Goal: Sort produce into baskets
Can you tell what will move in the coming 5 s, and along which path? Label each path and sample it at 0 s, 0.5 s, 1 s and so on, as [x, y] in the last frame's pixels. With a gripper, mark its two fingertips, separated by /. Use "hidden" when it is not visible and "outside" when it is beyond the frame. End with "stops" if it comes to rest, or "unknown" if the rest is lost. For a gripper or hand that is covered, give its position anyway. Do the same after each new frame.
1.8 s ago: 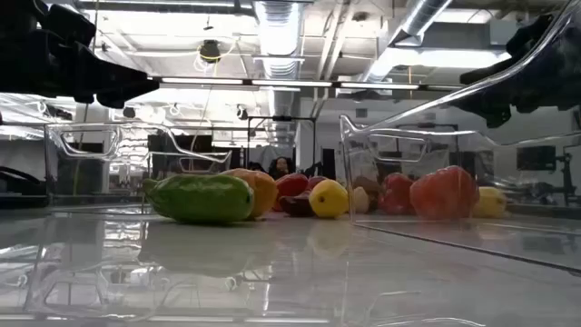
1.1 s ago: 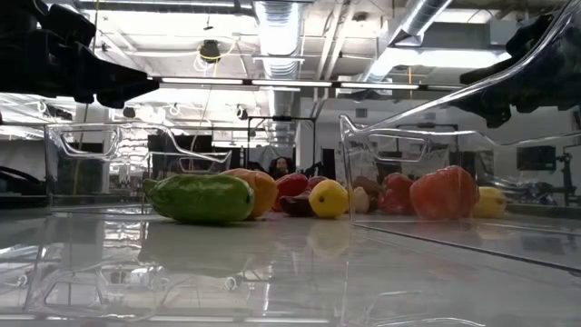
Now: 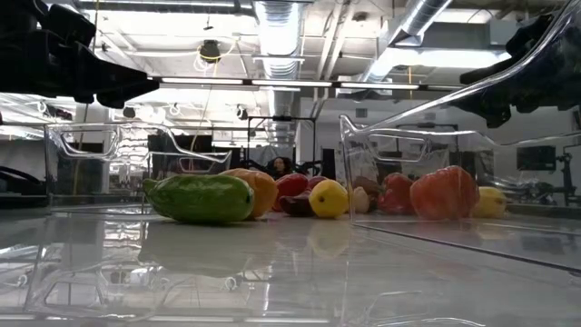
robot's left gripper: [154, 93]/[144, 88] [154, 93]/[144, 88] [154, 93]/[144, 88] [154, 93]/[144, 88] [154, 93]/[144, 88] [155, 89]/[145, 89] [156, 101]/[155, 84] [154, 38]/[146, 13] outside outside outside
robot's right gripper: [458, 87]/[446, 105] [458, 87]/[446, 105] [458, 87]/[446, 105] [458, 87]/[446, 105] [458, 87]/[446, 105] [457, 72]/[445, 91] [458, 52]/[445, 74] [426, 70]/[424, 85] [351, 107]/[355, 111] [310, 140]/[312, 138] [281, 167]/[285, 162]

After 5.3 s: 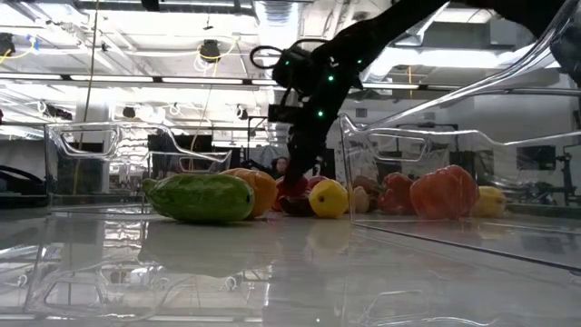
red bell pepper: [290, 193] [290, 193] [261, 146] [196, 118] [159, 175] [139, 187] stops
orange bell pepper: [246, 193] [246, 193] [246, 193] [246, 193] [246, 193] [246, 193] [245, 191] [243, 182] [220, 143] [159, 157] [98, 170]
robot's right gripper: [285, 187]/[287, 177] [292, 196]/[292, 185] [280, 156]/[282, 150] [182, 62]/[191, 68] [220, 97]/[226, 105] [235, 143]/[236, 153] [245, 181]/[248, 181] [250, 182]/[252, 182] [220, 110]/[226, 109] [188, 58]/[196, 66] [214, 96]/[213, 113]

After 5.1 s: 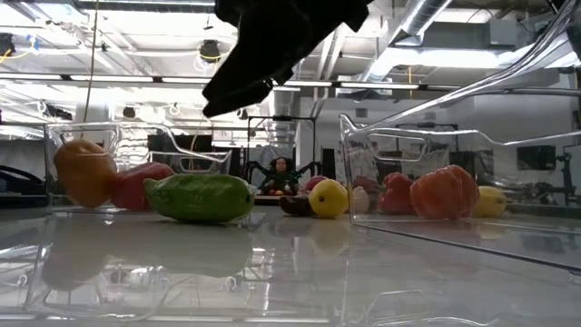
green cucumber: [200, 198] [206, 198] [216, 185] [222, 126] [177, 103] [179, 168] [181, 193] stops
long dark purple vegetable: [302, 205] [302, 205] [302, 205] [302, 205] [302, 205] [302, 205] [302, 205] [303, 204] [302, 192] [221, 111] [193, 122]
yellow lemon: [329, 199] [329, 199] [329, 199] [329, 199] [329, 199] [329, 199] [329, 199] [332, 199] [346, 199] stops
robot's right gripper: [209, 98]/[209, 116] [210, 180]/[216, 183] [223, 207]/[225, 206] [229, 120]/[235, 119] [176, 105]/[185, 110] [234, 122]/[239, 128] [302, 193]/[288, 189] [298, 207]/[285, 200] [293, 201]/[288, 197] [199, 106]/[198, 104] [160, 26]/[165, 32]

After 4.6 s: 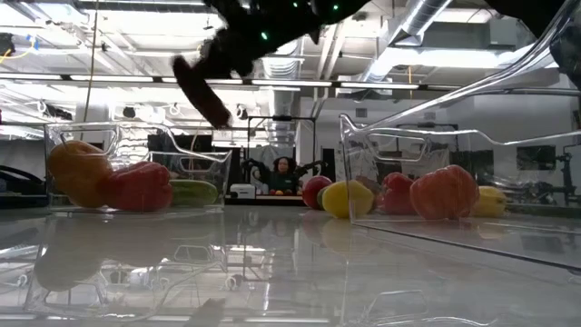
long dark purple vegetable: [202, 93] [191, 130] [180, 167] [171, 197] stops
yellow lemon: [348, 199] [348, 199] [348, 200] [349, 200] [348, 200] [347, 200] [353, 187] [393, 130] [438, 102] [472, 172] [481, 197]
robot's right gripper: [178, 78]/[180, 77] [168, 49]/[173, 54] [297, 142]/[292, 149] [343, 172]/[342, 178] [343, 172]/[356, 177] [348, 199]/[359, 201] [350, 185]/[355, 188] [365, 96]/[366, 109] [449, 103]/[436, 119] [497, 121]/[477, 141] [418, 104]/[411, 107]

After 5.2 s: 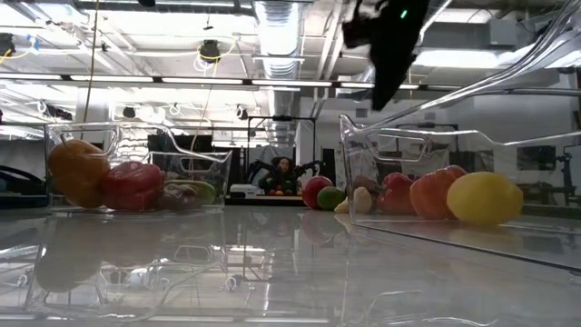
red bell pepper: [398, 194] [398, 194] [397, 194] [386, 184] [306, 123] [207, 99] [169, 162] [155, 186] stops
dark brownish round fruit: [365, 193] [365, 193] [365, 193] [365, 193] [365, 193] [365, 193] [365, 193] [365, 193] [365, 193] [367, 193] [387, 190]
white garlic bulb: [357, 201] [357, 201] [357, 201] [346, 201] [334, 201] [333, 201] [333, 201] [333, 201] [333, 201] [330, 200] [327, 200]
robot's right gripper: [374, 112]/[378, 111] [394, 175]/[390, 164] [404, 195]/[397, 184] [397, 191]/[392, 183] [307, 123]/[307, 124] [196, 59]/[208, 70] [229, 104]/[236, 108] [320, 172]/[324, 164] [345, 167]/[356, 162] [350, 201]/[360, 196] [357, 169]/[364, 168]

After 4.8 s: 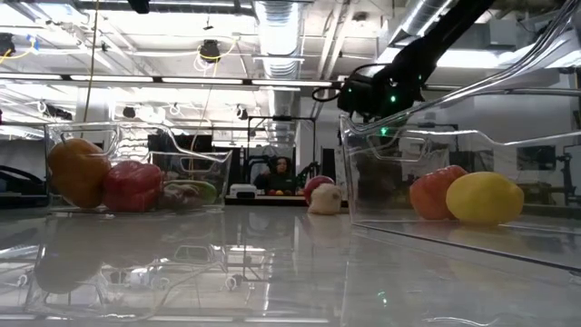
yellow lemon: [484, 198] [482, 198] [480, 198] [464, 198] [443, 197] [437, 196] [435, 197] [437, 196] [441, 197] [430, 197] [430, 197]
dark brownish round fruit: [371, 192] [410, 188] [448, 184] [503, 184] [560, 185] [577, 186] [574, 192] stops
green lime: hidden hidden [334, 198] [331, 198] [327, 198] [328, 198] [337, 193] [363, 156] [426, 67] hidden hidden
white garlic bulb: [325, 200] [329, 200] [333, 201] [335, 201] [336, 201] [338, 201] [344, 202] stops
robot's right gripper: [357, 199]/[366, 195] [364, 87]/[362, 106] [442, 15]/[414, 70] [386, 80]/[384, 94] [325, 136]/[337, 138] [314, 188]/[329, 181] [322, 201]/[332, 194] [343, 170]/[348, 166] [420, 46]/[405, 74] [437, 89]/[428, 104] [418, 151]/[426, 148]

